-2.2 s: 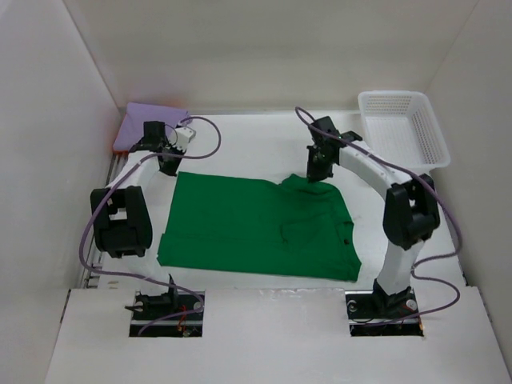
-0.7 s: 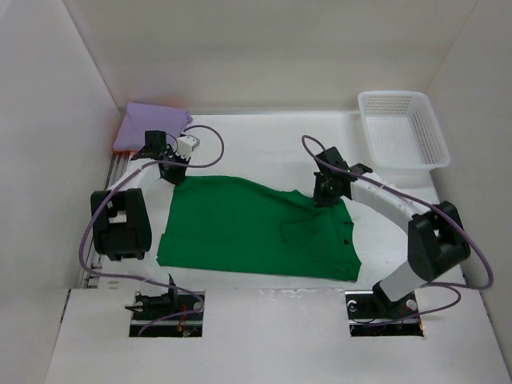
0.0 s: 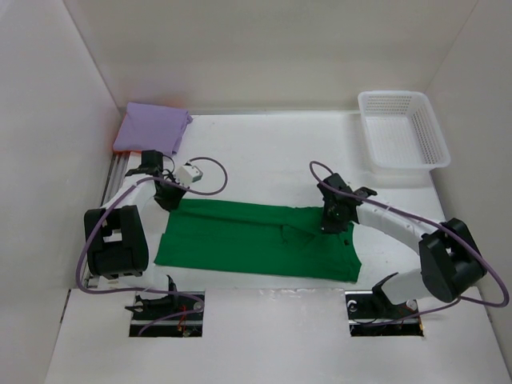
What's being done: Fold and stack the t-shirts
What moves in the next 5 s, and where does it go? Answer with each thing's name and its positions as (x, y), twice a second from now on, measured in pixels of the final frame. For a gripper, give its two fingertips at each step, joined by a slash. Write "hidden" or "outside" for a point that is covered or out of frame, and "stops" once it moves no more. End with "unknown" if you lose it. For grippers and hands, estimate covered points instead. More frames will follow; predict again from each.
robot's left gripper: (175, 206)/(177, 207) (166, 210)/(172, 217) (159, 208)/(165, 216) (160, 206)/(166, 215) (163, 204)/(169, 213) (161, 203)/(167, 212) (158, 196)/(166, 207) (171, 184)/(181, 194) (168, 189)/(180, 198) (173, 189)/(185, 197) (173, 194)/(174, 195)
robot's right gripper: (325, 232)/(325, 232) (324, 228)/(329, 229) (293, 192)/(305, 193) (291, 209)/(298, 209) (296, 218)/(296, 218) (291, 245)/(293, 245) (297, 244)/(305, 243) (324, 245)/(328, 246) (331, 269)/(332, 269) (334, 210)/(349, 215) (329, 208)/(329, 208)

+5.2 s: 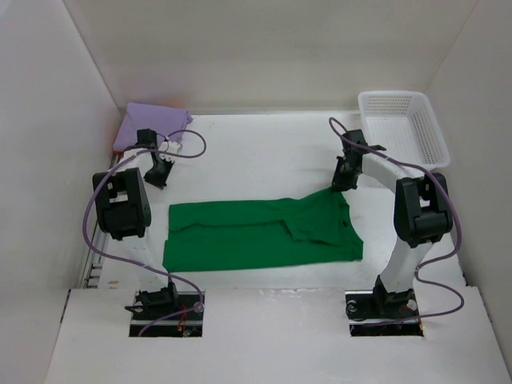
green t-shirt: (267, 233) (269, 228) (270, 226) (270, 226) (270, 226) (266, 225) (259, 223) (256, 222) (253, 222) stops
robot's left gripper: (162, 187)/(164, 188) (166, 182)/(179, 188) (179, 198)/(181, 200) (165, 192)/(174, 197) (172, 195)/(183, 200) (179, 207)/(181, 208) (168, 200)/(172, 202) (155, 193)/(168, 199) stops
robot's right gripper: (334, 191)/(334, 191) (333, 179)/(343, 182) (339, 215)/(345, 217) (340, 217)/(341, 218) (338, 218)/(339, 218) (338, 218)/(340, 218) (338, 218)/(339, 218) (291, 212)/(294, 211) (276, 224)/(281, 221) (278, 223)/(278, 223) (275, 227)/(275, 227)

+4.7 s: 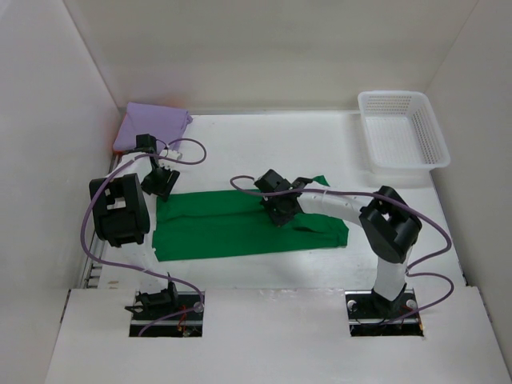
green t-shirt: (252, 222) (251, 222) (251, 222) (250, 222) (242, 216) (238, 206) (242, 194) stops
robot's left gripper: (152, 194)/(166, 200) (152, 194)/(166, 200) (148, 195)/(163, 201) (148, 195)/(162, 201) (143, 197)/(158, 202) (134, 202)/(149, 206) (148, 199)/(163, 204) (136, 182)/(157, 184) (117, 184)/(143, 183) (123, 191)/(149, 189) (128, 190)/(153, 189)
robot's right gripper: (278, 224)/(278, 224) (273, 231)/(275, 229) (298, 209)/(308, 208) (334, 235)/(348, 239) (334, 239)/(334, 239) (321, 173)/(321, 173) (324, 148)/(339, 150) (261, 216)/(276, 218) (224, 262)/(236, 268) (213, 262)/(224, 270) (206, 266)/(213, 273)

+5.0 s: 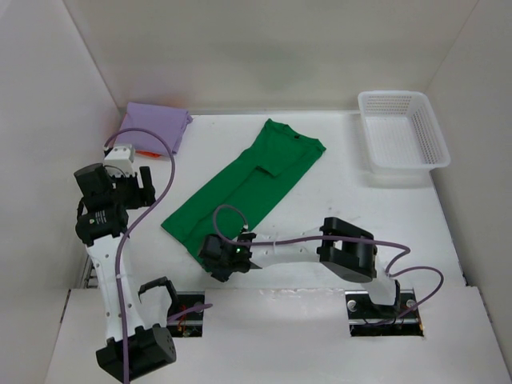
green t-shirt: (242, 194) (243, 196) (259, 208) (266, 217) (266, 218) (266, 217) (267, 213) (271, 194) (272, 189) stops
robot's left gripper: (128, 190)/(153, 189) (128, 190)/(153, 189) (167, 187)/(185, 204) (210, 258)/(196, 275) (207, 267)/(191, 280) (207, 270)/(203, 273) (213, 256)/(212, 258) (226, 209)/(225, 211) (240, 180)/(240, 183) (239, 179)/(239, 183) (233, 165)/(236, 177)
robot's right gripper: (206, 266)/(213, 273) (211, 269)/(211, 269) (257, 291)/(257, 291) (273, 304)/(275, 306) (272, 298)/(276, 301) (271, 294)/(276, 298) (273, 290)/(273, 290) (286, 229)/(286, 229) (296, 207)/(296, 207) (299, 203)/(300, 205) (296, 179)/(300, 183)

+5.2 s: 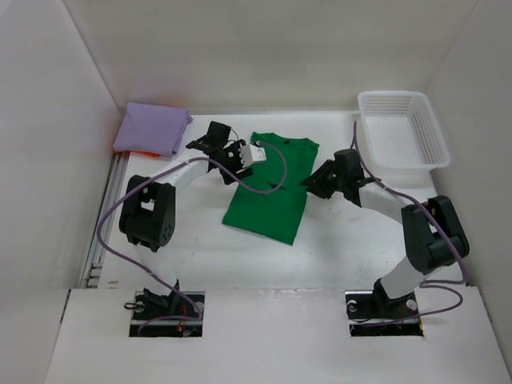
green t-shirt: (272, 189) (272, 189) (272, 189) (271, 189) (269, 192) (261, 228) (258, 231) (257, 222) (256, 217) stops
robot's left gripper: (237, 162)/(241, 179) (240, 175)/(241, 193) (232, 212)/(226, 232) (235, 207)/(233, 215) (234, 217)/(233, 220) (216, 267)/(215, 270) (220, 222)/(221, 225) (230, 192)/(232, 194) (225, 178)/(230, 183) (226, 164)/(233, 172) (226, 176)/(233, 181)
robot's right gripper: (301, 183)/(305, 188) (292, 194)/(300, 200) (290, 234)/(301, 242) (282, 237)/(289, 242) (290, 242)/(290, 242) (285, 284)/(285, 284) (293, 238)/(293, 238) (295, 210)/(295, 210) (295, 192)/(298, 195) (287, 187)/(287, 187) (293, 199)/(293, 199)

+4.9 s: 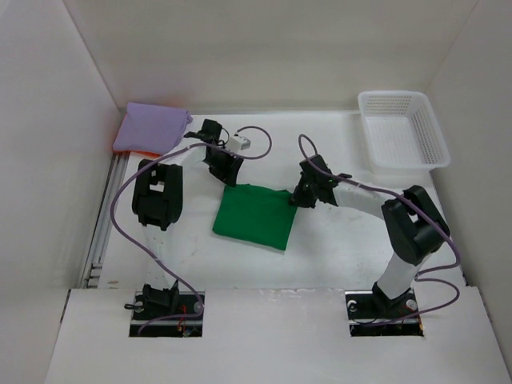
green t-shirt: (255, 216) (255, 214) (256, 215) (256, 215) (267, 217) (233, 155) (197, 129) (176, 125) (168, 125) (160, 126) (156, 126)
robot's left gripper: (229, 180)/(235, 185) (220, 165)/(233, 172) (213, 196)/(232, 206) (225, 211)/(239, 216) (241, 220)/(243, 220) (212, 147)/(214, 147) (179, 123)/(182, 124) (150, 111)/(153, 112) (135, 114)/(138, 115) (120, 118)/(124, 119) (104, 118)/(119, 122)
robot's right gripper: (291, 202)/(291, 202) (296, 195)/(296, 195) (304, 198)/(309, 200) (304, 207)/(309, 210) (315, 191)/(320, 195) (322, 171)/(327, 175) (321, 170)/(327, 174) (323, 171)/(328, 175) (320, 176)/(326, 180) (316, 174)/(322, 178) (309, 171)/(317, 177)

